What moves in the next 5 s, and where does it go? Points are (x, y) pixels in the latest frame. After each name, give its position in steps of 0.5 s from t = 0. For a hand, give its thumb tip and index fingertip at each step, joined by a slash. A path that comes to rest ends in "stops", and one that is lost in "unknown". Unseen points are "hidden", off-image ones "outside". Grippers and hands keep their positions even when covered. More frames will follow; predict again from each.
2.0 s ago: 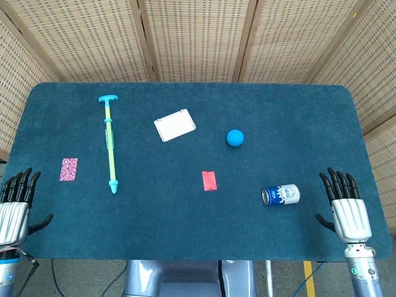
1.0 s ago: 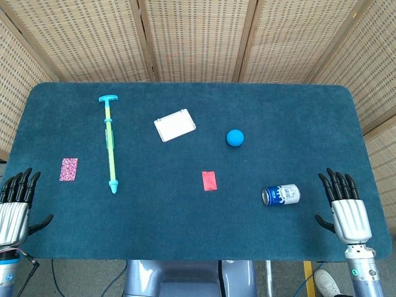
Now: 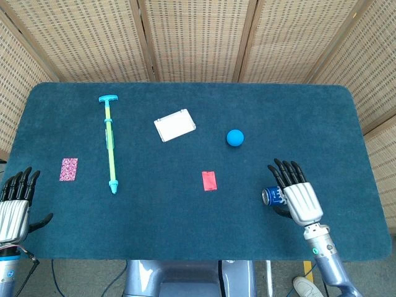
left robot hand: (52, 214)/(39, 171) (48, 212)/(32, 169) (45, 211)/(28, 167) (43, 210)/(24, 166) (42, 209)/(23, 166) (43, 209)/(24, 165) stops
right robot hand: (273, 207)/(269, 166) (235, 204)/(227, 164) (217, 206)/(207, 166) (213, 204)/(202, 166) (210, 200)/(201, 163) (210, 195)/(202, 158) (209, 192)/(203, 155) (210, 192)/(204, 155) (209, 192)/(202, 155) (209, 193)/(203, 157) (208, 187)/(201, 155)

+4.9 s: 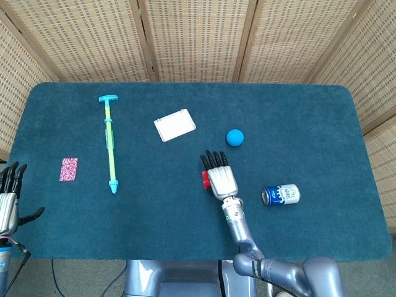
right robot hand: (208, 188)/(201, 156) (210, 184)/(203, 152) (211, 189)/(203, 155) (208, 197)/(199, 161) (206, 192)/(199, 158) (206, 187)/(201, 164) (207, 185)/(205, 173) (208, 185)/(207, 176) (208, 185)/(207, 176) (208, 183)/(207, 176) (209, 179)/(207, 173)

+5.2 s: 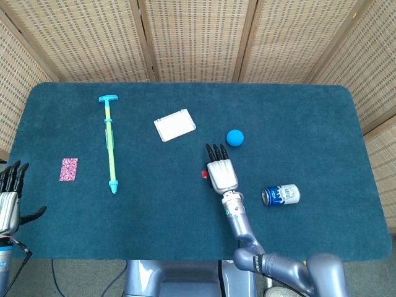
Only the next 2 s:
red tape strip: (209, 174) (212, 166) (221, 161) (239, 177) (246, 202)
right robot hand: (209, 178)/(207, 172) (214, 168)/(213, 164) (227, 164)/(228, 160) (246, 181)/(250, 178) (254, 205)/(258, 202)

